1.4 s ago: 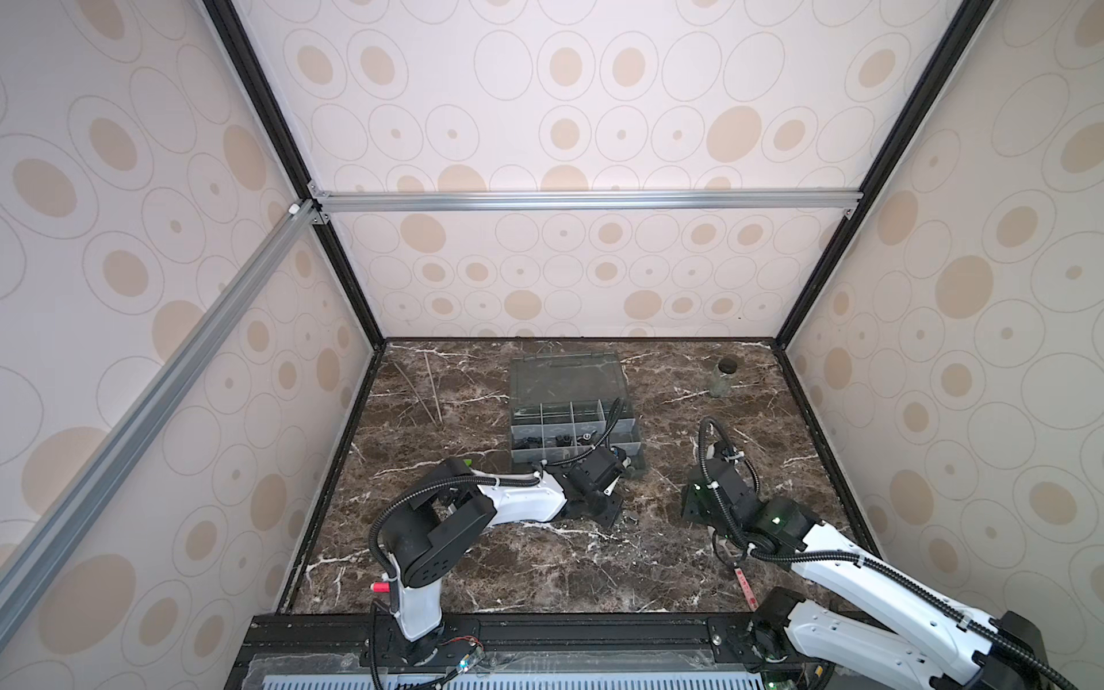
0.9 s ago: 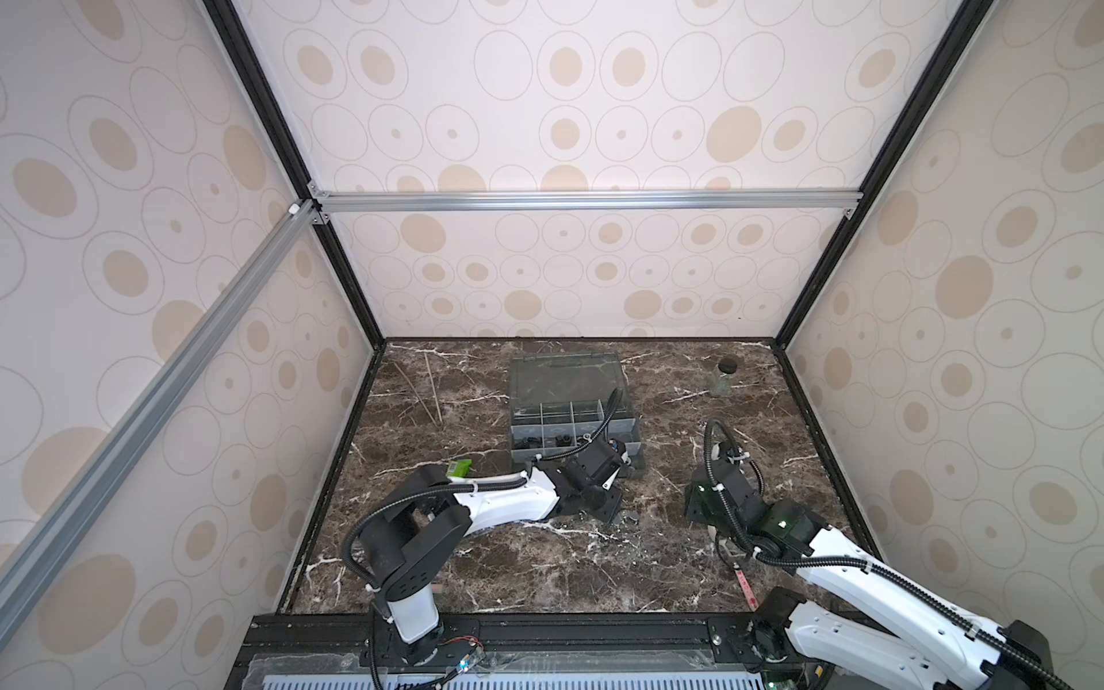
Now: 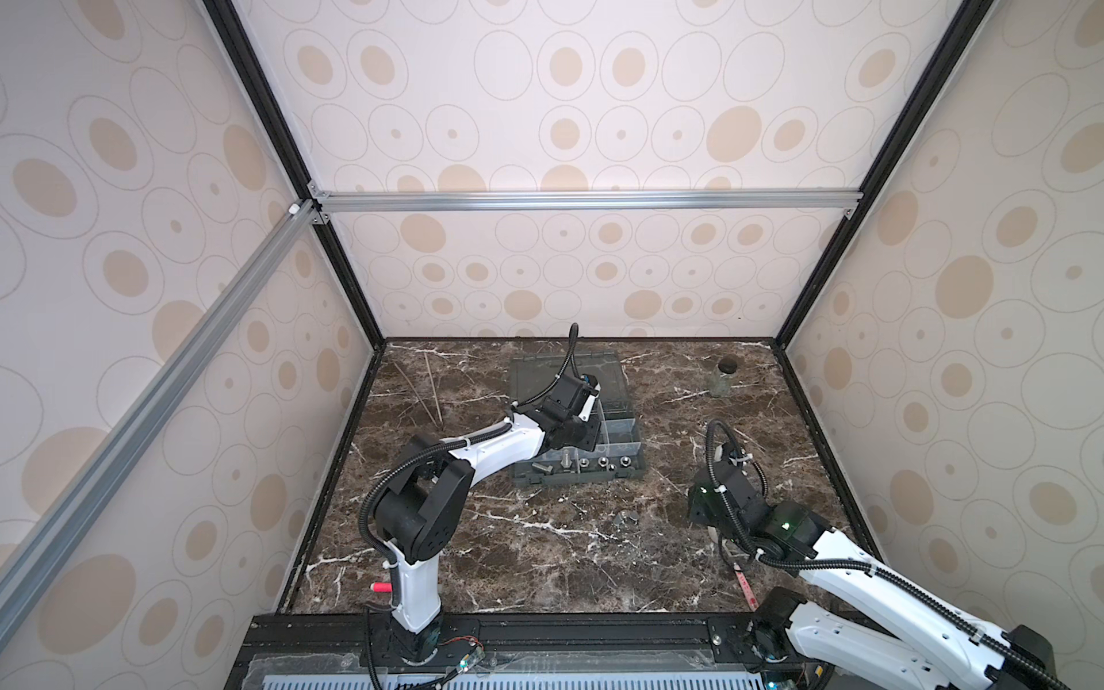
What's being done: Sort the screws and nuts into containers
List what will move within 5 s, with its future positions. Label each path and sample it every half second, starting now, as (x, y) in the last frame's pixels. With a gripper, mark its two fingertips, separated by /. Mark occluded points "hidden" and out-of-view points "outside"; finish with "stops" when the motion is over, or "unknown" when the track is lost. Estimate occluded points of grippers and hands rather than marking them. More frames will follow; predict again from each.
left gripper: (588, 447)/(593, 443) (587, 445)/(592, 442) (564, 450)/(571, 442) (540, 462)/(547, 451) (532, 473)/(539, 461) (531, 475)/(538, 463) (531, 476)/(538, 464) (531, 477)/(538, 465) (531, 478)/(538, 466) stops
right gripper: (690, 519)/(692, 505) (690, 519)/(692, 505) (684, 519)/(686, 505) (659, 519)/(659, 506) (627, 519)/(625, 507) (619, 523)/(618, 511) (621, 531)/(618, 520) (621, 534)/(617, 525) (621, 535)/(616, 528) (620, 525)/(616, 520) (611, 459)/(606, 454)

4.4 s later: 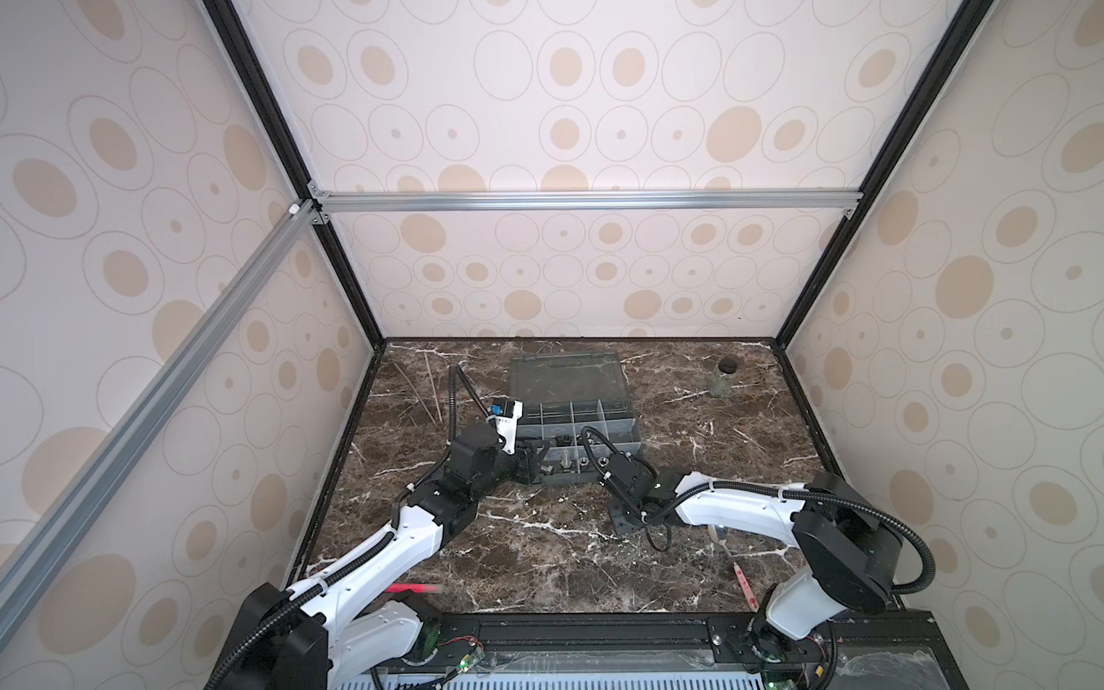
left gripper: (530, 478)/(536, 466) (524, 481)/(531, 469) (520, 486)/(527, 474) (516, 490)/(523, 478) (511, 487)/(518, 475) (499, 481)/(505, 469) (480, 488)/(490, 476) (461, 496)/(474, 482) (442, 483)/(457, 474) (438, 469)/(455, 461) (445, 462)/(464, 455)
right gripper: (621, 535)/(618, 530) (612, 461)/(607, 455) (605, 449)/(601, 444) (599, 438)/(595, 433) (618, 441)/(615, 430) (652, 454)/(650, 440) (670, 469)/(669, 454) (688, 485)/(688, 469) (706, 483)/(706, 466) (709, 466)/(711, 448) (700, 462)/(704, 445)

